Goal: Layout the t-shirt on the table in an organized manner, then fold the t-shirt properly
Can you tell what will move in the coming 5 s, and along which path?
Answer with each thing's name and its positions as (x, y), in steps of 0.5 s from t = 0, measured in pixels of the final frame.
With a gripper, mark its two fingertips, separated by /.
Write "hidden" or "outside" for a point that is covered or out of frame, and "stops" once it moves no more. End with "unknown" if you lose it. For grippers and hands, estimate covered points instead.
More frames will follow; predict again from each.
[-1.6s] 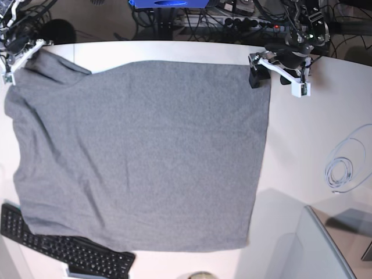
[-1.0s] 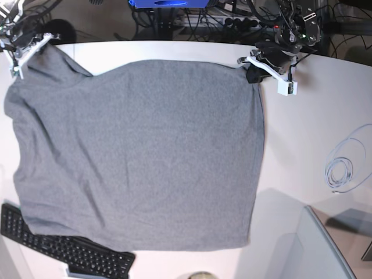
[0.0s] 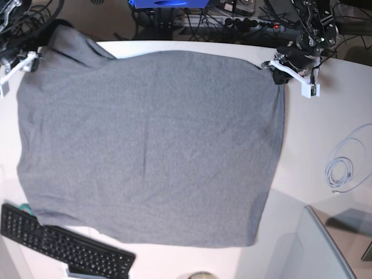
grey t-shirt: (147, 142) (147, 142) (147, 142) (147, 141) (144, 149) (143, 155) (145, 161) (146, 166) (147, 170) stops
robot's left gripper: (277, 82)/(277, 82) (276, 82)/(275, 82) (276, 81)/(275, 82) (279, 84)/(279, 84) (280, 109)/(279, 109) (275, 117)/(274, 117) (273, 124)/(272, 124) (278, 139)/(277, 140) (276, 143)/(276, 144) (276, 143)/(276, 143) (323, 136)/(303, 152)
robot's right gripper: (34, 71)/(19, 69) (44, 59)/(31, 54) (53, 61)/(45, 59) (37, 59)/(36, 59) (27, 80)/(26, 80) (33, 104)/(32, 104) (39, 126)/(38, 125) (45, 138)/(44, 138) (39, 143)/(38, 143) (47, 143)/(40, 140) (43, 121)/(27, 119)

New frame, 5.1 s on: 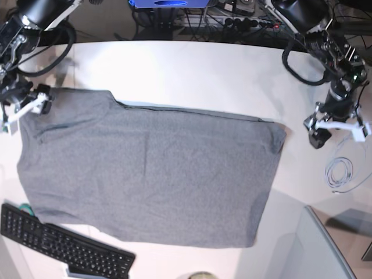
robot's left gripper: (336, 127)/(316, 144) (342, 75)/(321, 84) (341, 75)/(321, 84) (341, 75)/(321, 84) (340, 74)/(320, 83) (337, 72)/(317, 81) (337, 71)/(317, 80) (338, 71)/(318, 81) (338, 71)/(318, 80) (338, 67)/(317, 75) (338, 67)/(317, 76)
robot's right gripper: (45, 114)/(30, 109) (51, 106)/(38, 100) (41, 99)/(29, 91) (41, 100)/(31, 93) (41, 95)/(41, 95) (38, 118)/(38, 117) (61, 164)/(61, 164) (61, 186)/(61, 186) (64, 194)/(64, 193) (59, 196)/(43, 184) (67, 134)/(67, 134)

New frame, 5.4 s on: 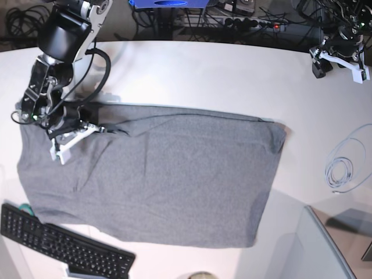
robot's left gripper: (338, 67)/(318, 75) (339, 66)/(318, 74) (336, 82)/(312, 86) (286, 124)/(262, 128) (298, 120)/(283, 126) (289, 130)/(269, 137) (282, 134)/(272, 138) (279, 135)/(269, 139) (278, 135)/(270, 139) (274, 148)/(273, 149) (270, 168)/(270, 168)
robot's right gripper: (91, 133)/(91, 133) (104, 162)/(104, 162) (90, 198)/(90, 198) (70, 158)/(70, 158) (68, 155)/(68, 155) (68, 155)/(68, 155) (68, 155)/(68, 155) (68, 155)/(68, 155) (68, 155)/(68, 155) (67, 155)/(67, 155) (68, 151)/(68, 151)

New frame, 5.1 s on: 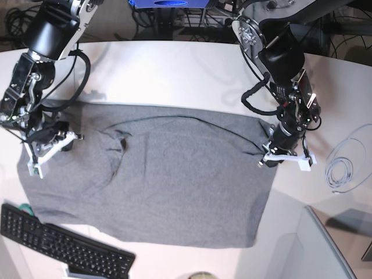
grey t-shirt: (148, 173) (148, 173) (148, 173) (148, 173) (149, 173) (149, 173) (149, 173) (153, 170) (161, 165) (166, 163) (169, 162)
robot's left gripper: (270, 165)/(269, 166) (268, 181)/(267, 182) (272, 175)/(272, 175) (264, 186)/(249, 196) (288, 149)/(288, 149) (293, 144)/(281, 151) (281, 141)/(278, 143) (287, 132)/(287, 132) (299, 124)/(298, 125) (304, 122)/(304, 122) (311, 110)/(311, 110)
robot's right gripper: (68, 151)/(68, 150) (68, 150)/(68, 150) (68, 150)/(68, 150) (70, 145)/(69, 145) (69, 143)/(69, 142) (70, 142)/(69, 142) (70, 142)/(69, 142) (70, 142)/(70, 142) (79, 142)/(79, 142) (74, 139)/(74, 139) (76, 140)/(76, 140)

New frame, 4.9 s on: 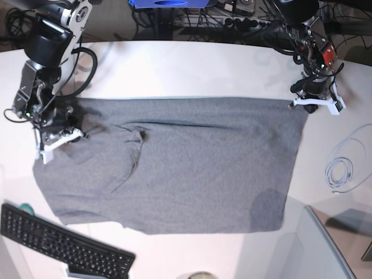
grey t-shirt: (169, 162) (169, 161) (170, 161) (170, 160) (170, 160) (170, 160) (170, 160) (170, 160) (171, 159) (169, 146) (169, 139)
robot's left gripper: (311, 110)/(311, 110) (312, 106)/(311, 107) (333, 82)/(322, 94) (311, 96)/(302, 108) (308, 96)/(299, 108) (308, 101)/(299, 113) (302, 113)/(294, 123) (296, 115)/(295, 116) (300, 115)/(299, 116) (303, 104)/(302, 105) (306, 98)/(306, 99)
robot's right gripper: (74, 139)/(74, 139) (77, 139)/(77, 139) (73, 137)/(73, 137) (71, 139)/(71, 139) (66, 138)/(66, 138) (66, 136)/(66, 136) (52, 128)/(51, 128) (48, 104)/(37, 89) (48, 118)/(42, 107) (44, 97)/(43, 97) (40, 89)/(40, 89)

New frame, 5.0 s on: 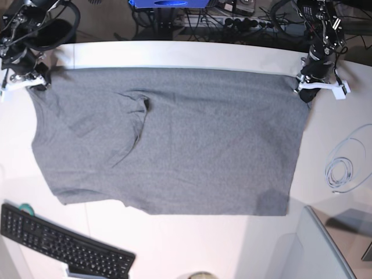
grey t-shirt: (169, 139) (169, 137) (166, 166) (156, 198) (148, 246) (73, 273) (104, 222) (135, 172) (155, 137) (156, 129) (156, 127)
robot's left gripper: (306, 98)/(306, 99) (309, 99)/(308, 100) (316, 150)/(315, 151) (281, 247)/(280, 248) outside outside (289, 188)/(288, 189) (294, 128)/(293, 128) (301, 95)/(300, 95) (297, 83)/(296, 83) (297, 79)/(295, 79)
robot's right gripper: (40, 89)/(40, 89) (38, 89)/(38, 89) (21, 146)/(20, 145) (20, 231)/(20, 231) outside outside (15, 153)/(14, 153) (30, 91)/(29, 91) (33, 78)/(33, 78) (33, 73)/(32, 73) (32, 72)/(32, 72)

